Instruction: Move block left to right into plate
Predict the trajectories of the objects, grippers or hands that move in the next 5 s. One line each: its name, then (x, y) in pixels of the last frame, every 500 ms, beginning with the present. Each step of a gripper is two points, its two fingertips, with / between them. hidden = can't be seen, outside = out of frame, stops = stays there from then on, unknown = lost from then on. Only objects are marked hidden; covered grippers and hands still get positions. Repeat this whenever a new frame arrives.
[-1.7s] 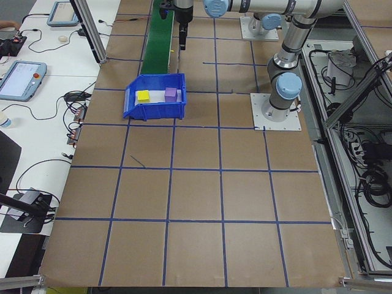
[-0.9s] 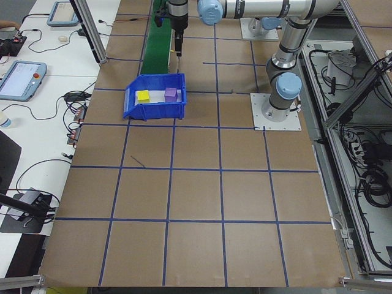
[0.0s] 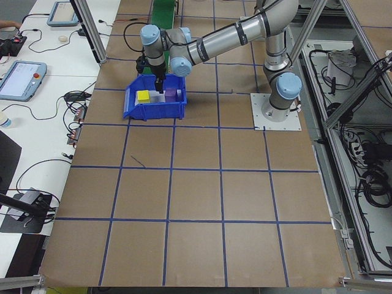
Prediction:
purple block: (171, 95) (169, 94) (168, 93) (166, 90) (159, 79) (153, 67) (150, 61) (152, 60) (153, 59) hidden hidden
robot's left gripper: (161, 92)/(164, 79) (166, 98)/(168, 86) (170, 97)/(171, 94) (164, 91)/(165, 88) (154, 74)/(154, 71) (149, 61)/(150, 57) (149, 66)/(151, 54) (152, 64)/(154, 52) (150, 66)/(151, 54) (143, 88)/(142, 75) (140, 96)/(140, 83)
robot's right gripper: outside outside outside outside outside outside outside (173, 0)/outside (158, 15)/(159, 10) (153, 22)/(157, 18) (155, 27)/(160, 23)

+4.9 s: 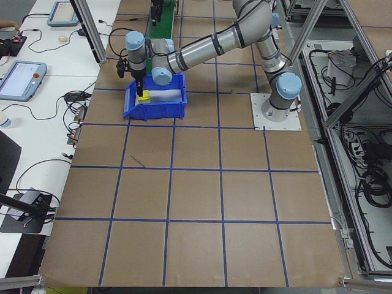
yellow block: (143, 97) (143, 97) (143, 97) (144, 86) (147, 75) (153, 61) (152, 62) (153, 62) (153, 63) (154, 63) (154, 59)
robot's left gripper: (141, 95)/(140, 83) (141, 99)/(141, 88) (143, 101)/(143, 96) (141, 96)/(141, 91) (145, 75)/(146, 71) (152, 62)/(153, 58) (151, 63)/(152, 59) (149, 68)/(151, 60) (151, 70)/(154, 59) (155, 56)/(158, 44) (171, 45)/(173, 34)
robot's right gripper: (154, 26)/(159, 22) (157, 29)/(162, 26) (159, 31)/(164, 28) (158, 31)/(164, 28) (157, 32)/(162, 29) (156, 34)/(162, 31) (158, 35)/(160, 33) (158, 15)/(157, 13) outside outside outside

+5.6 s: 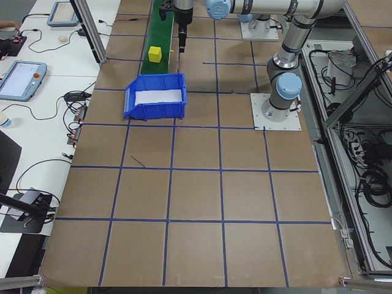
yellow block: (155, 55) (156, 51) (156, 47) (156, 44) (157, 41) (157, 37) (158, 34) (158, 32) hidden hidden hidden
robot's right gripper: outside outside (171, 6)/(173, 1) (159, 20)/(165, 16) (157, 24)/(165, 20) (158, 25)/(166, 22) (159, 27)/(166, 24) (159, 30)/(164, 28) (161, 30)/(163, 29) outside outside

